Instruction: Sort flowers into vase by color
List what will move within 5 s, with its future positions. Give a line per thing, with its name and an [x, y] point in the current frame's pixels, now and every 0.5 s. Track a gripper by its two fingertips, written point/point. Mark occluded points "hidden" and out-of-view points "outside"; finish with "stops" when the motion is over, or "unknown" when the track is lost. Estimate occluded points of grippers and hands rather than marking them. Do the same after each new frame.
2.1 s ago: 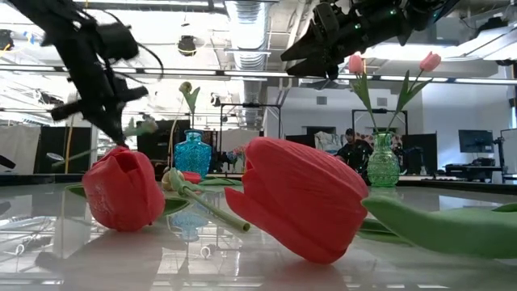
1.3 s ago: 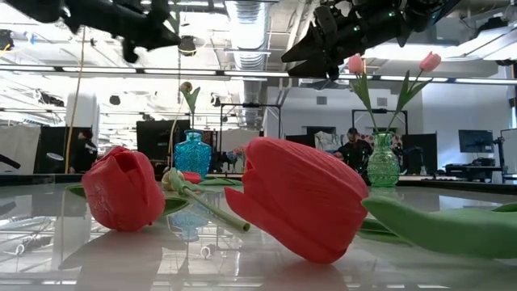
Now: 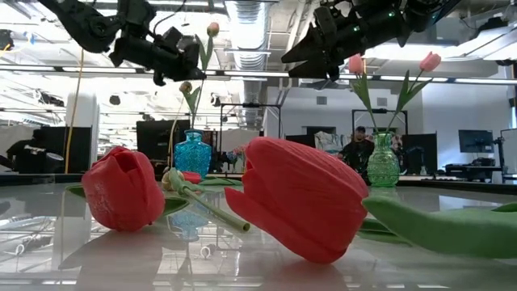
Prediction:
pink tulip: [205, 62] [213, 80] [219, 95] [224, 99] stops
pink tulip: [185, 190] [185, 190] [185, 190] [185, 190] [185, 190] [185, 190] [185, 190] [185, 190] [185, 190] [185, 190] [187, 159]
robot's left gripper: [206, 77]/[206, 77] [210, 95]/[210, 95] [208, 100]/[210, 99] [195, 87]/[199, 85] [201, 88]/[203, 84] [195, 93]/[192, 90] [192, 93]/[181, 90] [212, 137]/[194, 138] [199, 183]/[181, 187] [189, 202]/[170, 205] [197, 179]/[196, 179]
robot's right gripper: [283, 60]/[290, 74] [283, 60]/[290, 74] [283, 60]/[290, 74] [283, 60]/[290, 74] [281, 48]/[284, 64] [306, 45]/[306, 68] [304, 34]/[314, 68] [342, 11]/[345, 57] [353, 0]/[353, 51] [334, 18]/[340, 62] [332, 18]/[338, 61]

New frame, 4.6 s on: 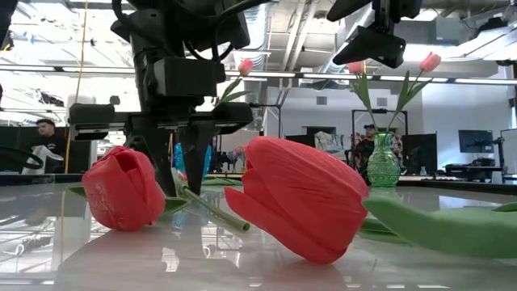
pink tulip: [185, 190] [187, 151] [160, 90] [133, 28] [203, 1] [261, 0] [263, 0] [263, 0] [262, 0] [275, 2] hidden
robot's left gripper: [184, 210]/[165, 213] [206, 155]/[206, 155] [187, 65]/[187, 65] [184, 39]/[184, 39] [236, 13]/[236, 13] [269, 2]/[269, 2] [269, 6]/[269, 6] [270, 7]/[270, 7] [269, 13]/outside [278, 4]/outside outside
robot's right gripper: [333, 19]/[338, 62] [332, 18]/[338, 61] [325, 27]/[331, 65] [331, 22]/[313, 42] outside [281, 33]/[280, 12] [277, 26]/[277, 7] [278, 17]/[278, 15] [278, 11]/[278, 11] [280, 15]/[280, 15] outside

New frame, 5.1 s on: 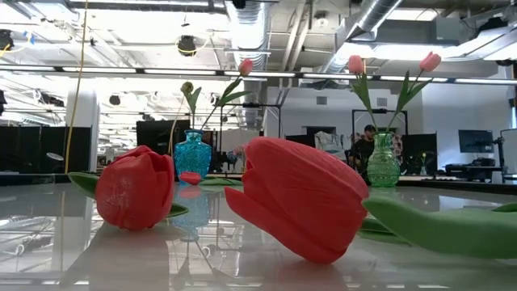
pink tulip: hidden hidden hidden hidden hidden hidden hidden [262, 2] [237, 2] [222, 18] [211, 37]
robot's left gripper: outside outside outside outside outside outside outside outside [240, 3]/[240, 3] [215, 41]/[215, 41] [205, 64]/[205, 64]
robot's right gripper: outside outside outside outside outside outside outside outside outside/[294, 8] [290, 2]/[295, 21] [290, 7]/[296, 25]

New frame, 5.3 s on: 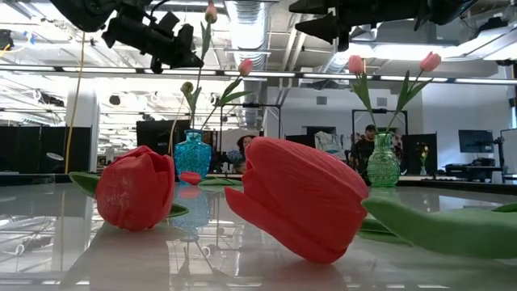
pink tulip: [204, 49] [202, 61] [199, 73] [196, 84] [191, 89] [187, 94] stops
robot's left gripper: [203, 65]/[203, 65] [207, 72]/[207, 72] [199, 92]/[199, 92] [193, 104]/[193, 104] [186, 114]/[191, 112] [165, 109]/[173, 103] [166, 117]/[172, 111] [169, 116]/[174, 109] stops
robot's right gripper: [290, 9]/[296, 27] [290, 9]/[296, 28] [290, 9]/[296, 28] [290, 9]/[296, 28] [290, 13]/[295, 32] [284, 31]/[289, 45] [240, 121]/[246, 125] [251, 156]/[257, 158] [291, 166]/[294, 167] [297, 187]/[296, 187] [298, 190]/[298, 190]

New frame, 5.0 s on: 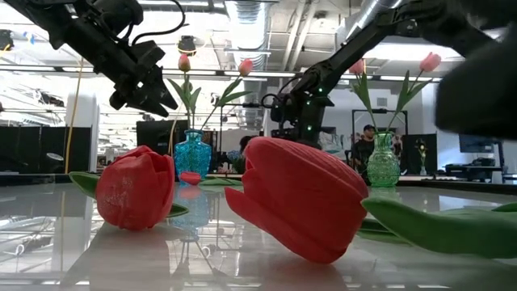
red tulip: [228, 181] [216, 155] [220, 97] [255, 36] [299, 4] hidden hidden hidden hidden hidden hidden
robot's left gripper: [167, 115]/[176, 109] [172, 113]/[178, 106] [189, 52]/[189, 36] [197, 22]/outside outside outside outside outside outside outside outside
robot's right gripper: [298, 190]/[298, 190] [295, 157]/[295, 157] [297, 102]/[297, 102] [324, 51]/[324, 51] outside outside outside outside outside outside outside

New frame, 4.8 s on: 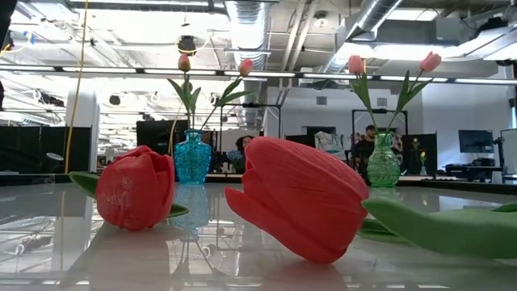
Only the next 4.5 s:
robot's right gripper: outside outside outside outside outside/[419, 16] [445, 16]/[436, 40] [451, 11]/[440, 36] [450, 12]/[440, 36] stops

